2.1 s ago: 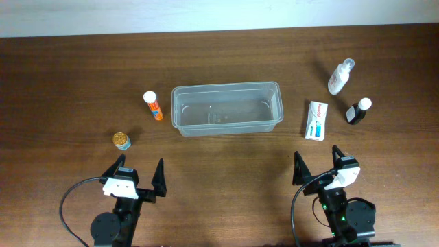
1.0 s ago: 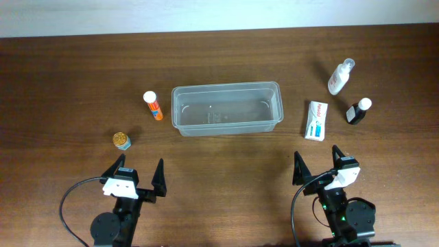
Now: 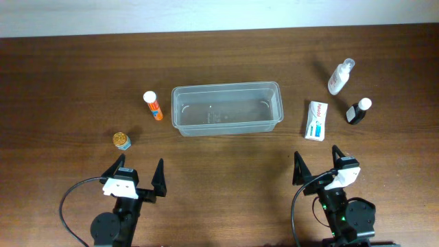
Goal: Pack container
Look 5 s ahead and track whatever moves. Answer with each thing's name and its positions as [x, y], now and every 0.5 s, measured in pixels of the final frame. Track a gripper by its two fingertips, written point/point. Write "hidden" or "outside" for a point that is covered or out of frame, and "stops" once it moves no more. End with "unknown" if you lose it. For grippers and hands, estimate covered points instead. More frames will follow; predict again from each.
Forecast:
robot's right gripper: [298, 153]/[330, 148] [295, 153]/[322, 148] [304, 145]/[339, 137] [308, 116]/[347, 113] [319, 96]/[358, 98] [320, 95]/[356, 98] [333, 62]/[369, 68] [330, 61]/[362, 64] [327, 66]/[358, 68] [331, 67]/[363, 68] [333, 71]/[354, 72]

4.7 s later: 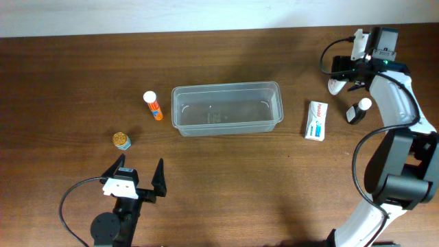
white spray bottle: [340, 77] [340, 77] [342, 77] [344, 76] [345, 71] [348, 68] [314, 85] [287, 92] [269, 95] [270, 99] [268, 102]
robot's right gripper: [334, 68]/[359, 69] [334, 69]/[354, 70] [338, 69]/[350, 69] [344, 66]/[349, 66] [344, 60]/[350, 60] [353, 50]/[359, 51] [315, 71]/[322, 71] [270, 71]/[277, 71] [267, 83]/[273, 83] [269, 87]/[275, 87] [267, 90]/[272, 91]

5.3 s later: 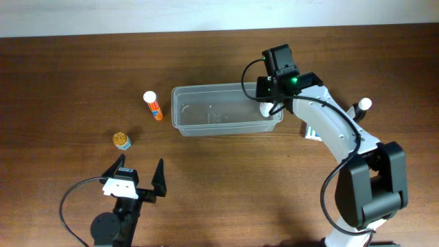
robot's right gripper: [265, 90]/[271, 91] [259, 91]/[266, 91] [260, 90]/[269, 90] [262, 88]/[271, 88] [264, 70]/[283, 69] [353, 68]/[389, 74] [371, 88]/[401, 96] [351, 99]/[377, 104] [348, 102]/[373, 106] [346, 106]/[369, 109] [352, 107]/[362, 109]

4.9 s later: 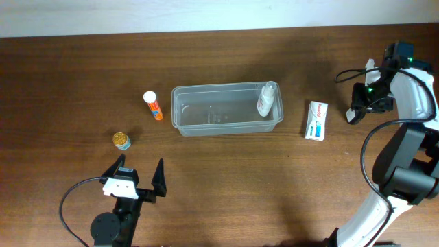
dark bottle with white cap: [358, 112] [358, 113] [359, 114] [351, 95] [340, 71] [298, 78] [256, 85] [248, 88] [247, 91] [247, 96] [249, 97]
robot's right gripper: [351, 107]/[363, 109] [353, 107]/[361, 108] [357, 108]/[362, 110] [361, 96]/[366, 97] [343, 64]/[347, 66] [273, 72]/[279, 72] [243, 80]/[250, 79] [241, 84]/[249, 83] [243, 84]/[250, 84] [242, 90]/[249, 89] [246, 93]/[253, 92]

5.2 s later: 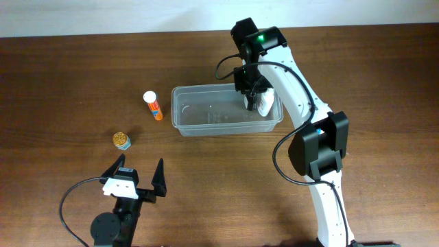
robot's right gripper: [247, 92]/[254, 92] [245, 93]/[252, 92] [249, 97]/[256, 97] [248, 96]/[256, 96] [244, 97]/[255, 97] [244, 85]/[254, 85] [274, 55]/[300, 56] [317, 85]/[356, 89] [310, 100]/[342, 108] [303, 112]/[332, 119] [307, 121]/[336, 127]

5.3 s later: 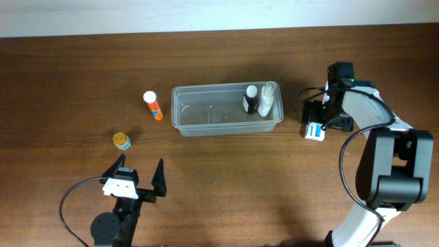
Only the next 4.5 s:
white Panadol box: [316, 121] [316, 121] [317, 121] [319, 121] [318, 126] [315, 139] [314, 142] [313, 143] [313, 144] [317, 139]
robot's right gripper: [306, 122]/[336, 127] [306, 123]/[335, 128] [308, 126]/[331, 129] [311, 125]/[324, 127] [312, 126]/[324, 127] [318, 99]/[331, 101] [319, 104]/[332, 107] [308, 136]/[321, 140] [307, 140]/[320, 143] [311, 135]/[320, 138]

